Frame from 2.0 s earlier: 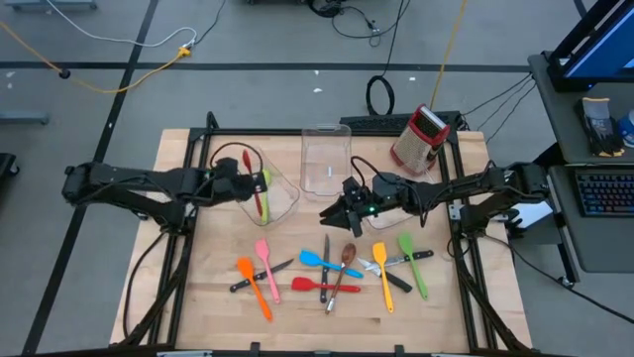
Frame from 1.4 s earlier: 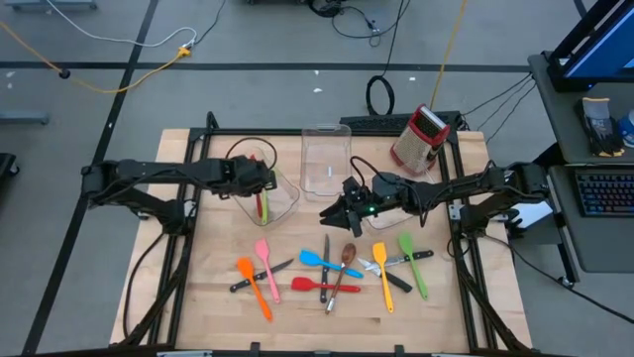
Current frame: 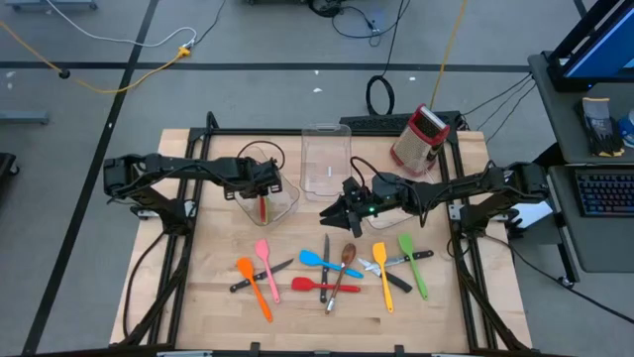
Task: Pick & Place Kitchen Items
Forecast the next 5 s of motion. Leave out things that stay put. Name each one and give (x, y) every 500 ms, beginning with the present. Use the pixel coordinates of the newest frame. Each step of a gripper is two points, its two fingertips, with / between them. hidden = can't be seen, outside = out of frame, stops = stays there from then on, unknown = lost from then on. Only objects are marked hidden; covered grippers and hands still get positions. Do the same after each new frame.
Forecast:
robot's left gripper: (258, 192)/(262, 191) (256, 192)/(268, 190) (277, 168)/(286, 173) (272, 183)/(275, 194) (271, 203)/(270, 218) (269, 213)/(266, 229) (270, 213)/(266, 229) (263, 218)/(259, 233) (246, 226)/(238, 239) (234, 225)/(225, 239) (233, 226)/(224, 240)
robot's right gripper: (321, 221)/(320, 215) (321, 221)/(320, 215) (321, 223)/(320, 216) (326, 242)/(323, 233) (336, 264)/(336, 256) (343, 278)/(347, 276) (349, 283)/(354, 280) (343, 280)/(345, 276) (342, 274)/(347, 273) (349, 273)/(357, 273) (346, 270)/(356, 272)

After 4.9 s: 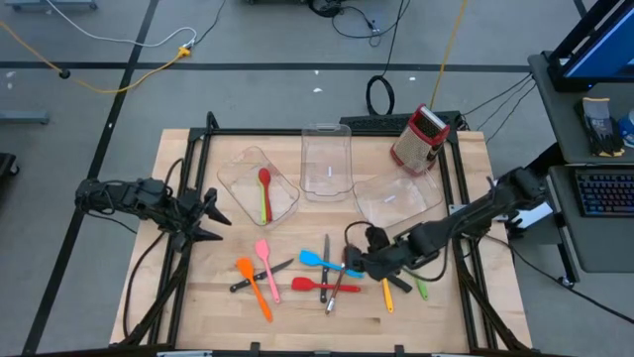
robot's right gripper: (348, 267)/(357, 269) (338, 275)/(347, 278) (339, 278)/(348, 280) (338, 274)/(348, 277) (339, 272)/(349, 275) (334, 275)/(343, 278) (337, 274)/(346, 277) (332, 276)/(341, 280) stops

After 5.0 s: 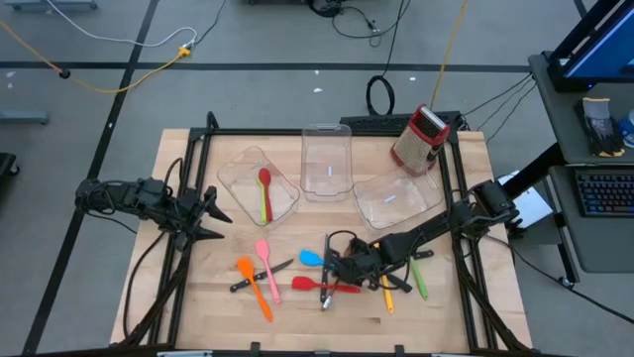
brown wooden spoon: (340, 274) (341, 274) (341, 274) (339, 274) (334, 274) (334, 275) (337, 270) (331, 257) (317, 242) (303, 227) (300, 224)
robot's left gripper: (233, 223)/(225, 238) (233, 223)/(225, 238) (233, 223)/(225, 238) (233, 223)/(225, 238) (233, 223)/(225, 238) (233, 223)/(225, 238) (233, 223)/(225, 237) (233, 223)/(225, 237) (232, 217)/(223, 230) (264, 210)/(262, 219) (286, 221)/(285, 224)
robot's right gripper: (333, 276)/(339, 280) (335, 276)/(341, 279) (337, 274)/(343, 277) (337, 275)/(343, 279) (326, 283)/(331, 286) (328, 285)/(329, 286) (332, 277)/(333, 278) (326, 275)/(327, 275) (309, 261)/(310, 261) (295, 240)/(296, 240) (290, 231)/(291, 231)

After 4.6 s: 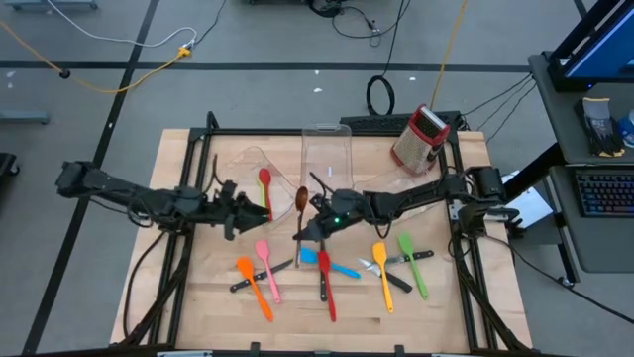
red silicone spoon: (266, 193) (266, 193) (266, 193) (266, 193) (266, 193) (266, 193) (266, 193) (266, 193) (264, 189) (262, 184) (260, 179)
lime green spoon: (263, 195) (263, 195) (263, 195) (263, 195) (263, 195) (263, 195) (263, 195) (263, 195) (261, 191) (258, 187) (256, 182)
clear plastic container: (260, 186) (260, 186) (260, 186) (260, 186) (260, 186) (260, 186) (260, 186) (260, 186) (257, 182) (255, 176) (252, 170)
brown wooden spoon: (300, 223) (300, 225) (299, 227) (299, 228) (300, 227) (300, 226) (296, 224) (293, 222) (278, 205) (262, 186) (246, 166)
robot's left gripper: (272, 213)/(270, 220) (290, 223)/(290, 226) (302, 222)/(303, 225) (305, 224)/(308, 227) (304, 224)/(308, 225) (307, 221)/(307, 222) (306, 222)/(307, 222) (302, 222)/(302, 222) (267, 185)/(268, 185) (261, 173)/(262, 173) (248, 160)/(249, 160)
robot's right gripper: (294, 237)/(294, 236) (291, 233)/(291, 233) (293, 243)/(293, 242) (295, 244)/(295, 243) (296, 244)/(297, 244) (297, 245)/(297, 244) (299, 251)/(300, 249) (309, 262)/(310, 257) (305, 247)/(307, 243) (300, 226)/(301, 223) (300, 226)/(301, 224)

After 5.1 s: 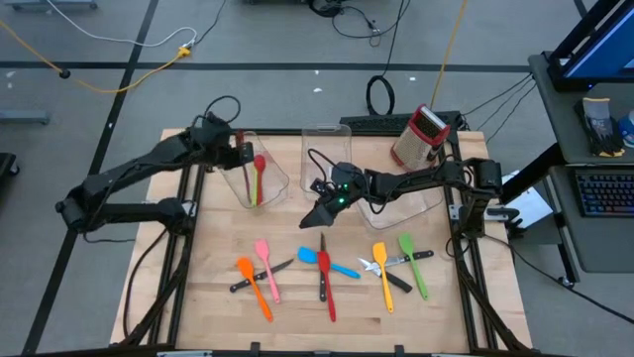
brown wooden spoon: (244, 164) (245, 168) (247, 173) (248, 177) (250, 179) stops
robot's left gripper: (248, 161)/(248, 161) (257, 176)/(257, 176) (250, 179)/(251, 179) (250, 179)/(252, 179) (248, 180)/(255, 178) (255, 166)/(263, 163) (253, 177)/(257, 179) (254, 195)/(258, 200) (253, 205)/(256, 212) (257, 205)/(256, 215) (262, 219)/(258, 230)
robot's right gripper: (300, 226)/(301, 223) (300, 226)/(301, 223) (300, 226)/(301, 223) (300, 226)/(301, 223) (300, 226)/(301, 223) (300, 226)/(301, 223) (301, 227)/(302, 224) (302, 233)/(302, 228) (326, 246)/(326, 237) (382, 256)/(388, 246) (406, 269)/(414, 260)

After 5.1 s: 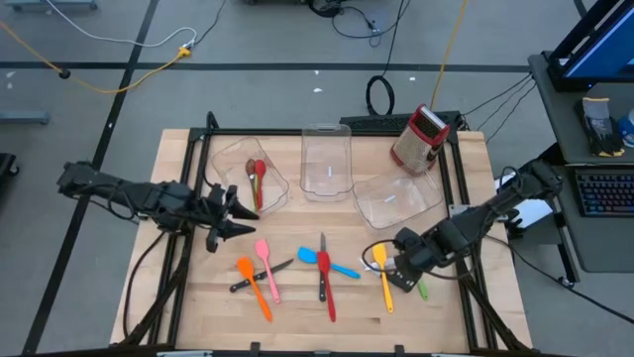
green spatula: (413, 264) (413, 264) (413, 264) (414, 264) (416, 265) (418, 264) (412, 275) (391, 266) (378, 218) (381, 198) (384, 185)
robot's left gripper: (260, 218)/(256, 230) (246, 222)/(240, 233) (243, 224)/(236, 235) (242, 225)/(236, 236) (243, 225)/(236, 236) (245, 223)/(240, 234) (245, 223)/(240, 234) (245, 223)/(240, 234) (245, 223)/(240, 234) (245, 224)/(240, 234) (246, 218)/(242, 228)
robot's right gripper: (408, 272)/(416, 263) (414, 274)/(424, 267) (413, 279)/(424, 275) (413, 272)/(423, 270) (416, 270)/(424, 268) (419, 270)/(420, 270) (414, 283)/(416, 282) (384, 282)/(385, 282) (366, 221)/(367, 222) (372, 197)/(372, 199) (376, 189)/(376, 190)

